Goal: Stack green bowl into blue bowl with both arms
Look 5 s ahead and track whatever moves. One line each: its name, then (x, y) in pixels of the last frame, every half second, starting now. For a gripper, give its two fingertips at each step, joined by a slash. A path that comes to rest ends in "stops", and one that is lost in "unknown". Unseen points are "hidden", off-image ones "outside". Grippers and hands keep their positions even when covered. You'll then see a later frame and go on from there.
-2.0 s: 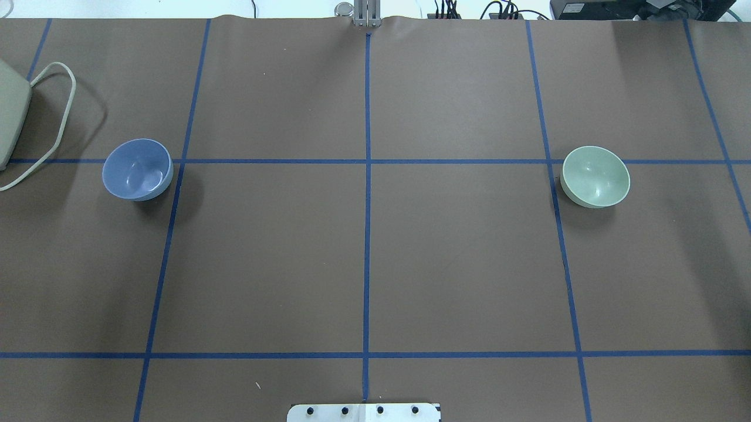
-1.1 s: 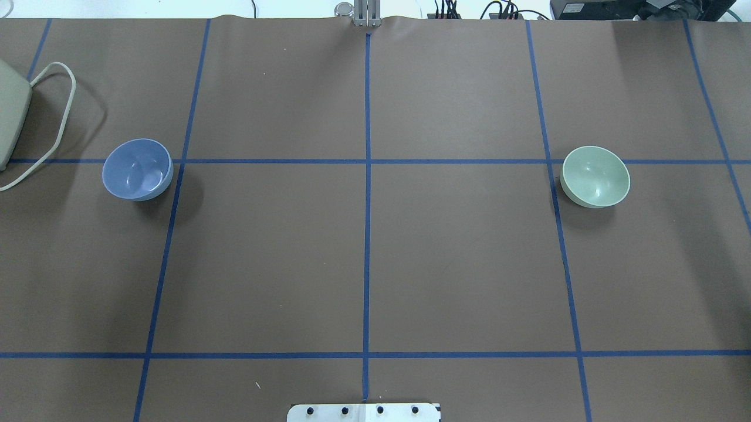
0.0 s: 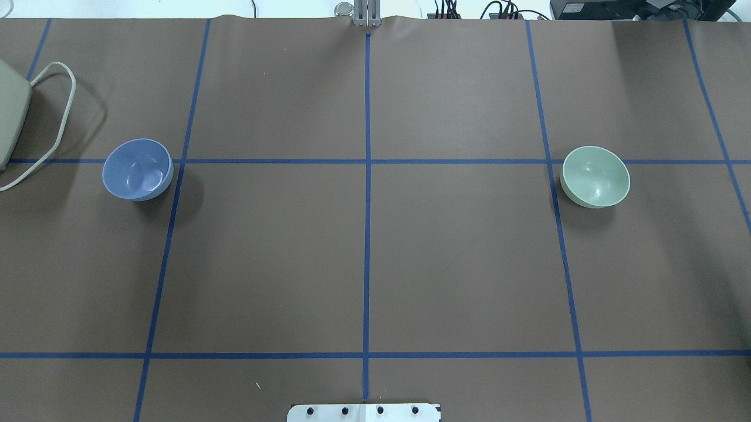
blue bowl: (137, 170) (137, 170) (137, 170) (137, 170) (137, 170) (138, 170) (138, 170) (138, 170) (148, 163) (157, 156) (231, 149)
robot's left gripper: outside (35, 145)/(78, 150) (85, 158)/(120, 163) (113, 166)/(117, 167) (119, 164)/(126, 165) (108, 157)/(125, 160) (93, 150)/(110, 154) (99, 155)/(114, 158) (111, 161)/(113, 162) (123, 152)/(125, 152) (197, 144)/(199, 144)
robot's right gripper: outside (729, 134)/outside (728, 135)/outside (727, 136)/outside stops

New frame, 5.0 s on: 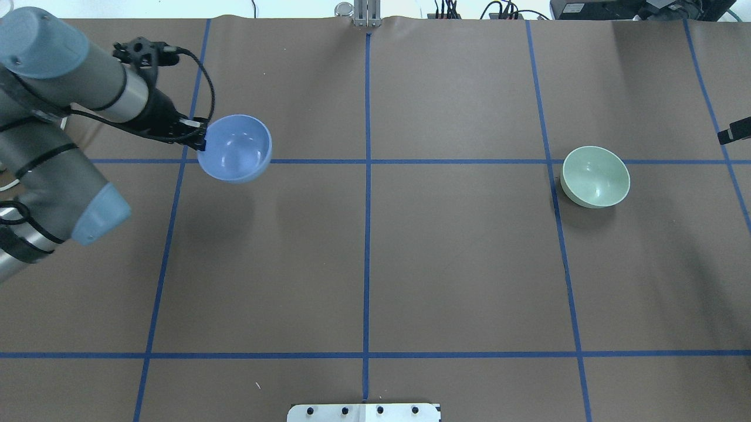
blue bowl: (235, 149) (322, 186) (361, 222) (366, 230) stops
green bowl: (595, 177) (595, 177) (595, 177) (595, 177) (595, 177) (595, 177) (595, 177) (595, 177) (595, 177) (594, 177) (575, 169)
robot's left gripper: (202, 146)/(204, 146) (291, 187)/(293, 187) (327, 220)/(328, 220) (333, 227)/(335, 227) (317, 212)/(345, 214) (208, 149)/(257, 160) (27, 84)/(77, 101) outside outside stops
robot's right gripper: (722, 138)/outside (722, 138)/outside (721, 139)/outside (720, 139)/outside (718, 140)/outside (709, 147)/outside (691, 169)/(733, 162) (653, 176)/(691, 168) (614, 181)/(646, 173) (605, 182)/(630, 175) (615, 174)/(619, 173)

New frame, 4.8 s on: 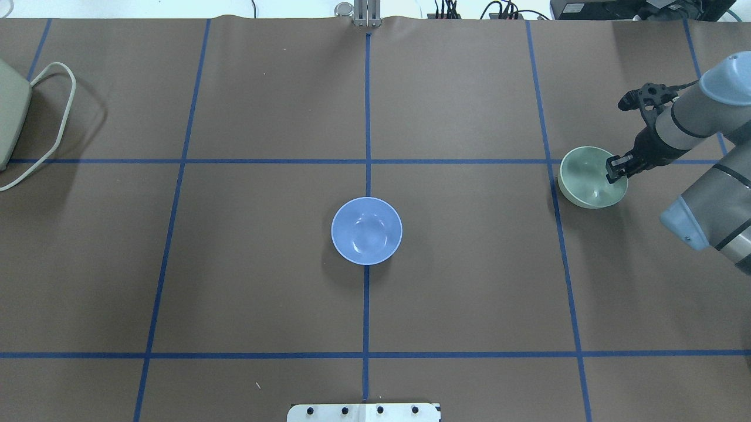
green bowl: (593, 177) (558, 160) (523, 143) (468, 137) (392, 173) (364, 212) (367, 220) (366, 225) stops
robot's right gripper: (608, 179)/(623, 175) (618, 168)/(620, 168) (585, 135)/(587, 135) (499, 141)/(501, 141) (416, 186)/(419, 187) (398, 221)/(400, 221) (401, 227)/(403, 228) (399, 232)/(401, 232) (398, 234)/(400, 234) (395, 233)/(402, 234) (395, 197)/(431, 203)

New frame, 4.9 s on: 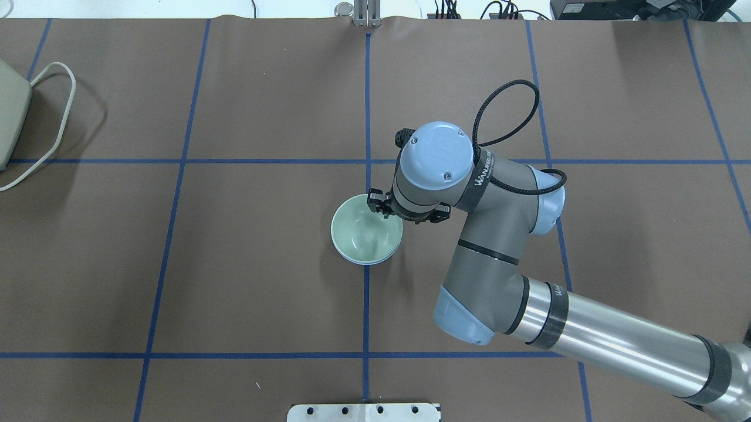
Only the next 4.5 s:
robot's right gripper: (390, 212)/(417, 216) (469, 138)/(515, 140) (617, 99)/(664, 92) outside outside outside stops

